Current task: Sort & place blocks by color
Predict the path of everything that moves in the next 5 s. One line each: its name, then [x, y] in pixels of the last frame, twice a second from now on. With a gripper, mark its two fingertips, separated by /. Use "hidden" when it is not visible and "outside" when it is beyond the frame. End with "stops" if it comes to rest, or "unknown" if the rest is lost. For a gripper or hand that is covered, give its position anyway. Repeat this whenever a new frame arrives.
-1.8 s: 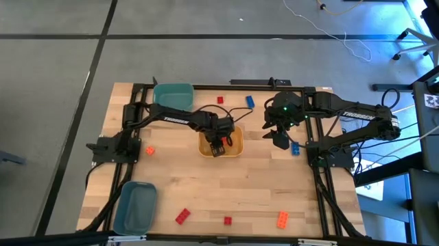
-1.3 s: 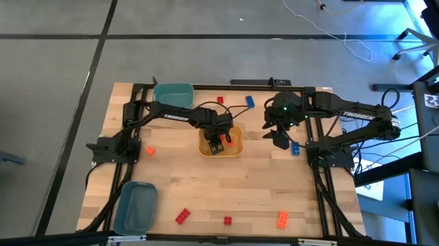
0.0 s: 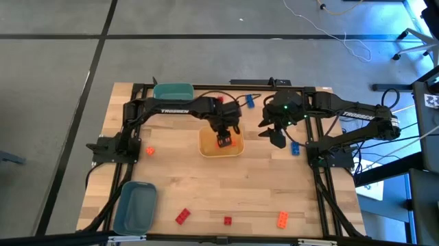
robot's left gripper: [226, 131]/[228, 137] [214, 122]/[217, 129] [203, 105]/[207, 112] [200, 102]/[204, 109] [199, 101]/[203, 108] [199, 100]/[203, 107] [199, 100]/[203, 107] [199, 100]/[203, 107] [198, 98]/[202, 106] [207, 90]/[210, 97] [225, 93]/[224, 101]
robot's right gripper: [258, 135]/[259, 127] [262, 128]/[265, 120] [254, 112]/[261, 107] [248, 97]/[255, 94] [250, 101]/[257, 99] [248, 101]/[254, 99] [247, 105]/[253, 103] [249, 105]/[251, 104] [253, 106]/[255, 104] [253, 103]/[255, 100] [250, 94]/[252, 89]

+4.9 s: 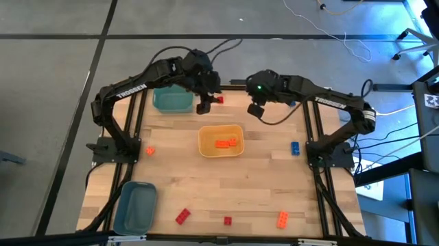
long blue block: hidden [239, 90] [239, 90] [238, 92] [237, 94] [233, 97] [217, 105] [201, 113] [188, 120] hidden hidden
robot's left gripper: [222, 93]/[221, 101] [234, 90]/[233, 98] [238, 86]/[237, 94] [240, 88]/[239, 96] [241, 90]/[240, 96] [241, 95]/[240, 100] [234, 95]/[234, 100] [215, 97]/[215, 101] [179, 130]/[180, 134] [150, 168]/[151, 172] [143, 194]/[143, 198]
robot's right gripper: [252, 94]/[254, 90] [243, 95]/[244, 90] [241, 95]/[243, 91] [239, 96]/[241, 91] [239, 96]/[241, 92] [238, 101]/[240, 94] [240, 101]/[244, 90] [251, 97]/[255, 86] [254, 102]/[258, 91] stops

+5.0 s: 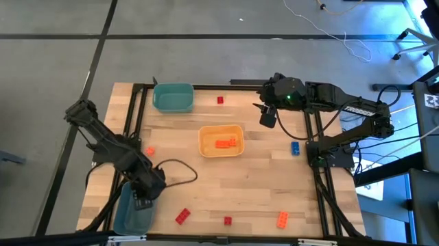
blue-grey bin: [135, 208] [135, 208] [135, 208] [136, 207] [142, 209] [145, 210] [145, 210] [143, 209] [140, 209] stops
robot's left gripper: [143, 194]/[143, 198] [145, 205]/[145, 208] [145, 203]/[145, 206] [146, 202]/[146, 206] [148, 199]/[149, 206] [148, 202]/[150, 208] [168, 190]/[169, 196] [170, 206]/[170, 206] [167, 216]/[167, 216] [157, 220]/[157, 220] [170, 196]/[170, 196]

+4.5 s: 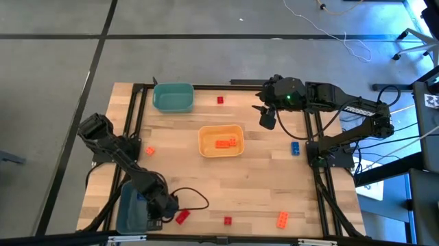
robot's left gripper: [157, 220]/[157, 220] [170, 196]/[170, 196] [173, 163]/[173, 163] [177, 147]/[177, 147] [181, 136]/[181, 136] [184, 122]/[184, 122] stops
robot's right gripper: [253, 106]/[256, 95] [253, 107]/[257, 96] [266, 97]/[274, 92] [288, 89]/[298, 88] [292, 94]/[301, 93] [287, 100]/[296, 99] [287, 102]/[295, 101] [285, 102]/[293, 101] [280, 104]/[287, 103] [279, 106]/[286, 104] [282, 108]/[289, 106]

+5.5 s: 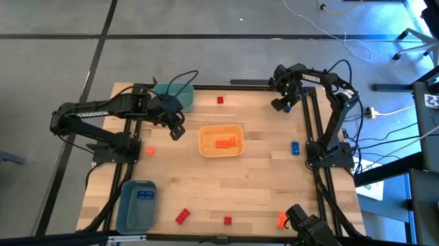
small blue block: [287, 109] [287, 109] [284, 111] [282, 114] [278, 124] [274, 135] [271, 145] [271, 145] [271, 145] hidden hidden
robot's right gripper: [285, 110]/[291, 107] [285, 110]/[290, 107] [286, 108]/[288, 107] [284, 108]/[286, 106] [276, 102]/[276, 102] [277, 123]/[277, 123] [276, 137]/[276, 136] [272, 134]/[272, 128] [259, 133]/[261, 125] [266, 138]/[266, 130] [269, 147]/[267, 140]

